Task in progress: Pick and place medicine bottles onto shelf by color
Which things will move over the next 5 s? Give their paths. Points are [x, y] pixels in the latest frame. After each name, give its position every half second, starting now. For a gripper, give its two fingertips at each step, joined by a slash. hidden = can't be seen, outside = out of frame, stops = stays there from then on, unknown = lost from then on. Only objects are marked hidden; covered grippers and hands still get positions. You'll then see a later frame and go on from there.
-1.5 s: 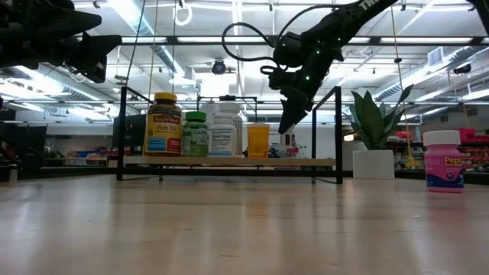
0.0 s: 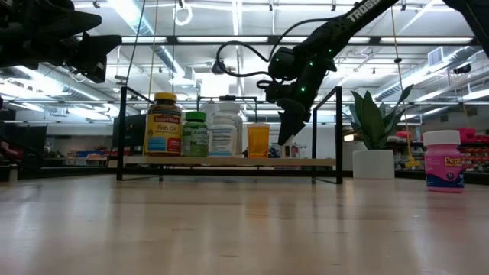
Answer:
pink Pepto bottle: [444, 161] [444, 161] [444, 161] [444, 161] [444, 161] [444, 161] [441, 159] [421, 146] [364, 132] [298, 118] [288, 135]
robot's right gripper: [278, 144]/[281, 144] [277, 138]/[281, 139] [272, 92]/[276, 97] [329, 46]/[321, 66] [408, 107]/[404, 119] [430, 137]/[427, 147] [438, 160]/[437, 165] [422, 148]/[423, 153] [345, 119]/[344, 126] [283, 109]/[282, 111] [286, 134]/[286, 134]

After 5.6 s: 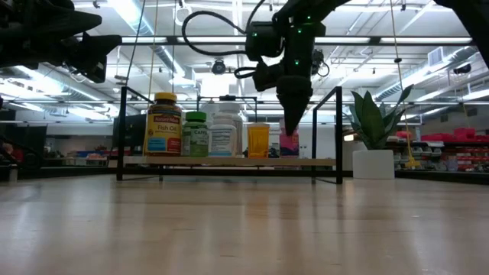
robot's right gripper: [288, 135]/[288, 135] [291, 81]/[294, 84] [317, 38]/[317, 51] [356, 51]/[349, 67] [357, 72]/[354, 86] stops

